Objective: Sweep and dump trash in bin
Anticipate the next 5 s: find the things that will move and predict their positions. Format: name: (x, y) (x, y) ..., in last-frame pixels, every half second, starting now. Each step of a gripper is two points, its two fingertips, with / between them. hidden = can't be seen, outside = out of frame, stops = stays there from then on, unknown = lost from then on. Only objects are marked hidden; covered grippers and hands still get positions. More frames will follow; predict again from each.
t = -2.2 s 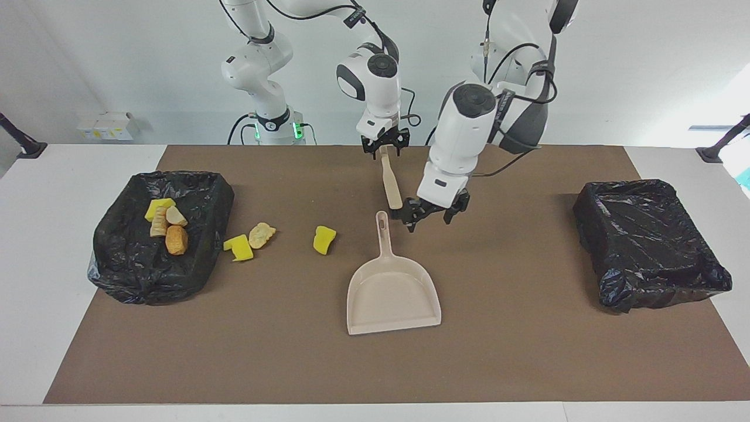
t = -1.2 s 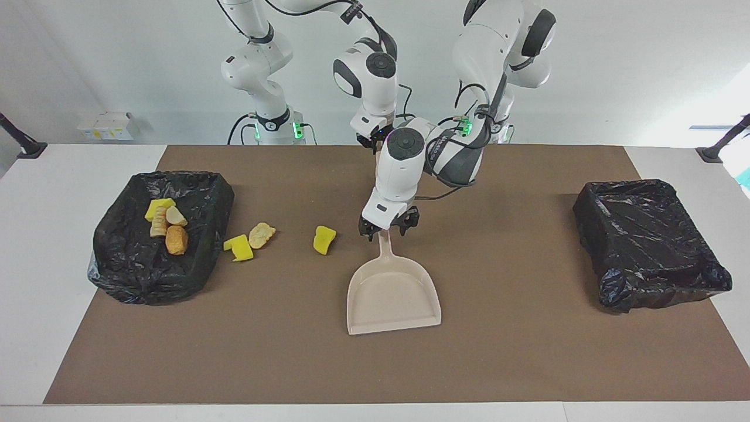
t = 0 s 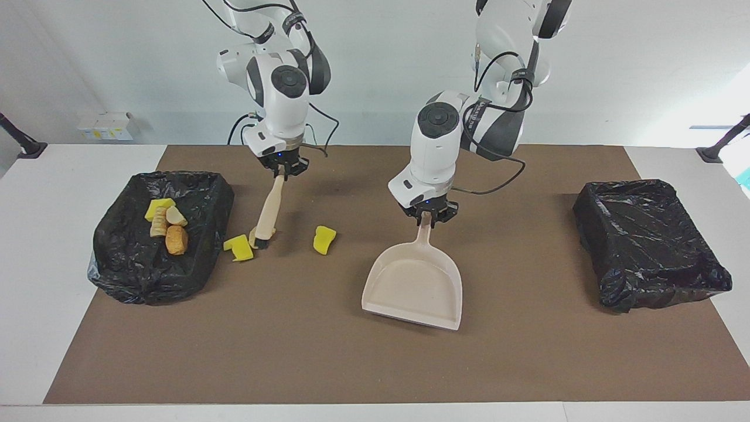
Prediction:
beige dustpan: (414, 280) (439, 251) (448, 233) (439, 230) (426, 229) (420, 227) (420, 228) (423, 233) (431, 245) (487, 246) (563, 229)
beige hand brush with black bristles: (270, 210) (225, 230) (237, 236) (272, 238) (315, 237) (361, 232) (384, 223) (380, 213) (368, 203) (385, 182) (396, 175)
notched yellow sponge piece: (239, 247) (239, 247) (247, 248) (278, 248) (323, 247) (370, 241) (402, 235) (416, 239) (430, 252) (487, 257) (561, 241)
yellow sponge chunk: (323, 239) (323, 239) (323, 239) (323, 239) (346, 239) (389, 230) (414, 218) (423, 218) (429, 230) (476, 232) (545, 217)
tan bread piece: (261, 234) (261, 234) (265, 233) (288, 228) (328, 226) (367, 221) (387, 218) (394, 225) (400, 246) (449, 256) (521, 244)
robot's left gripper: (420, 224)/(432, 226) (473, 203)/(483, 209) (495, 193)/(503, 202) (487, 196)/(494, 204) (468, 197)/(474, 205) (461, 195)/(468, 203) (459, 194)/(466, 202) (455, 194)/(463, 201) (454, 199)/(464, 204) (497, 192)/(510, 195) (561, 171)/(574, 173)
robot's right gripper: (279, 176)/(287, 179) (232, 196)/(241, 198) (234, 203)/(243, 204) (266, 207)/(274, 207) (307, 206)/(315, 205) (355, 203)/(363, 203) (390, 189)/(399, 187) (371, 179)/(380, 178) (361, 169)/(370, 168) (378, 153)/(386, 153) (390, 150)/(398, 150)

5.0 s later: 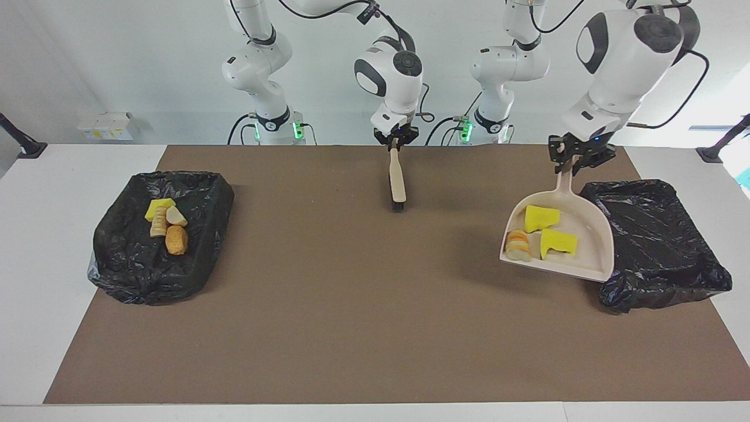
beige dustpan: (559, 230) (639, 206) (698, 194) (718, 194) (721, 196) (715, 195) (700, 198) (652, 206) (582, 215) (509, 235) (445, 249)
notched yellow sponge piece: (558, 243) (637, 215) (694, 203) (704, 209) (672, 247) stops
yellow sponge chunk: (541, 218) (619, 191) (684, 180) (701, 182) (669, 204) (659, 213) (659, 216) hidden (659, 216) stops
tan bread piece: (518, 245) (595, 216) (651, 201) (663, 206) (625, 236) stops
robot's left gripper: (557, 171)/(570, 173) (646, 148)/(660, 152) (719, 138)/(736, 141) outside outside outside (749, 132)/outside (686, 141)/(703, 145) (592, 151)/(607, 153) (502, 175)/(516, 176) (446, 191)/(459, 193)
robot's right gripper: (390, 150)/(398, 150) (383, 150)/(403, 150) (369, 149)/(399, 149) (332, 155)/(367, 151) (265, 172)/(303, 164) (206, 176)/(248, 170) (158, 170)/(202, 169) (163, 151)/(207, 153) (165, 151)/(209, 152) (166, 151)/(209, 153) (173, 150)/(214, 152)

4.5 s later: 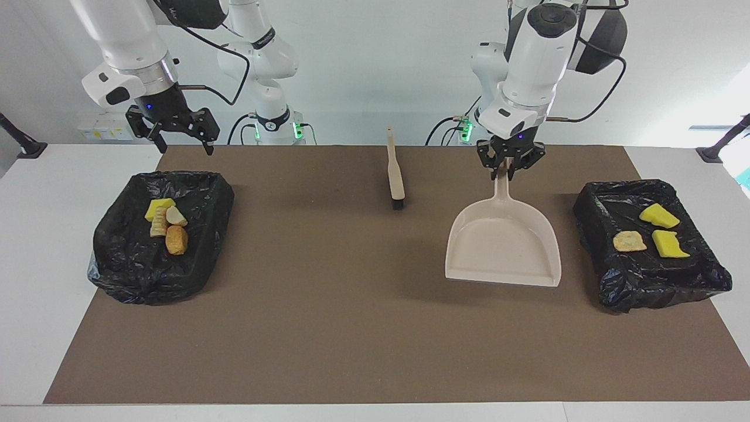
beige dustpan: (503, 237) (439, 251) (411, 275) (407, 284) stops
robot's left gripper: (497, 177)/(511, 178) (440, 193)/(452, 194) (404, 226)/(416, 226) (401, 233)/(413, 233) (400, 233)/(411, 234) (397, 237)/(411, 237) (396, 232)/(429, 231) (448, 215)/(482, 215) (499, 189)/(534, 191) (535, 185)/(570, 183) (562, 180)/(596, 179)

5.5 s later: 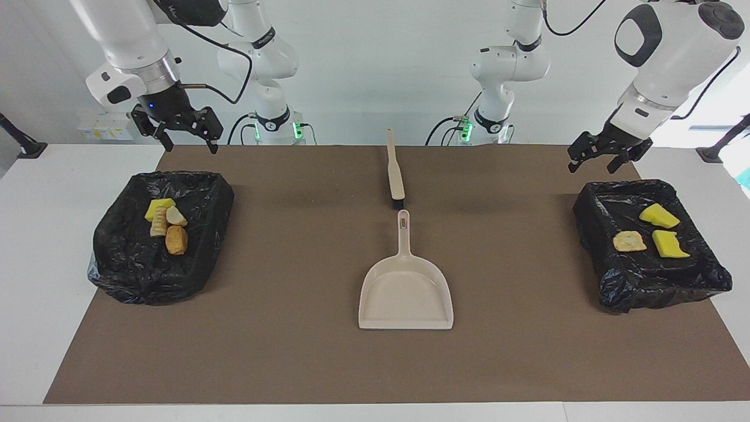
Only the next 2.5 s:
robot's left gripper: (574, 169)/(610, 170) (577, 149)/(615, 150) (582, 134)/(622, 135) (572, 129)/(615, 129) stops

